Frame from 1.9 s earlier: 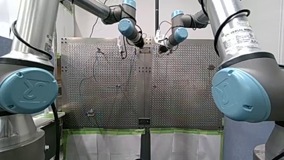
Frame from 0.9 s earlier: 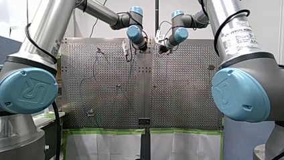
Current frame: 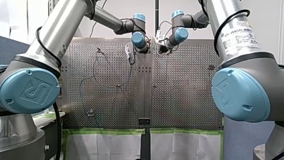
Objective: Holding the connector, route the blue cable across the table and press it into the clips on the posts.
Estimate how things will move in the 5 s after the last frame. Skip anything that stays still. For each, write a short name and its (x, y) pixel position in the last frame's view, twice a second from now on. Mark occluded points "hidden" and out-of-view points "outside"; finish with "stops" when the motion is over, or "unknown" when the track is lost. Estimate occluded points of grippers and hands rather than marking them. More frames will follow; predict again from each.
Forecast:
blue cable with connector: (110, 81) (110, 81) (110, 81) (110, 82) (111, 82) (112, 83) (113, 83) (114, 84) (115, 85) (116, 85) (117, 85)
robot's left gripper: (146, 49) (145, 50) (145, 51) (145, 51) (146, 56) (147, 63) (145, 69) (146, 85) (145, 92) (148, 93) (148, 87)
robot's right gripper: (161, 50) (160, 50) (160, 50) (160, 50) (161, 57) (163, 68) (164, 77) (166, 79) (166, 83) (168, 88) (171, 87)

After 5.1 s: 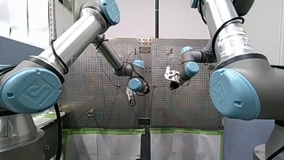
robot's left gripper: (148, 89) (146, 85) (147, 87) (146, 87) (146, 89) (151, 88) (160, 83) (165, 87) (168, 85) (169, 84) (167, 83)
robot's right gripper: (171, 87) (174, 85) (176, 85) (175, 86) (176, 85) (176, 85) (178, 86) (181, 84) stops

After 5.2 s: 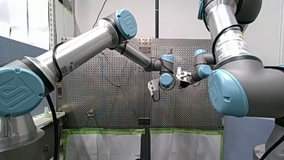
blue cable with connector: (121, 84) (121, 84) (121, 84) (121, 84) (122, 83) (122, 81) (123, 79) stops
robot's left gripper: (166, 83) (168, 90) (167, 88) (168, 87) (168, 79) (168, 67) (168, 58) (167, 55) (162, 54) stops
robot's right gripper: (180, 85) (180, 85) (180, 85) (179, 84) (180, 73) (180, 62) (183, 51) (183, 50) (183, 52) (184, 49) (185, 49)

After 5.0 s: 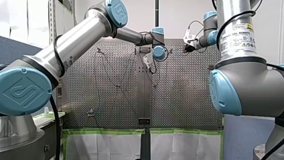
robot's left gripper: (161, 55) (162, 56) (166, 56) (167, 47) (160, 36) (153, 26) (151, 34) (152, 60) (147, 79) (136, 79) (124, 72)

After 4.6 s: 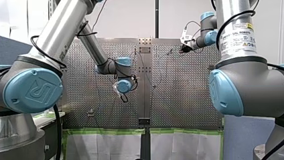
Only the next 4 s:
robot's left gripper: (134, 77) (122, 74) (119, 86) (117, 99) (111, 106) stops

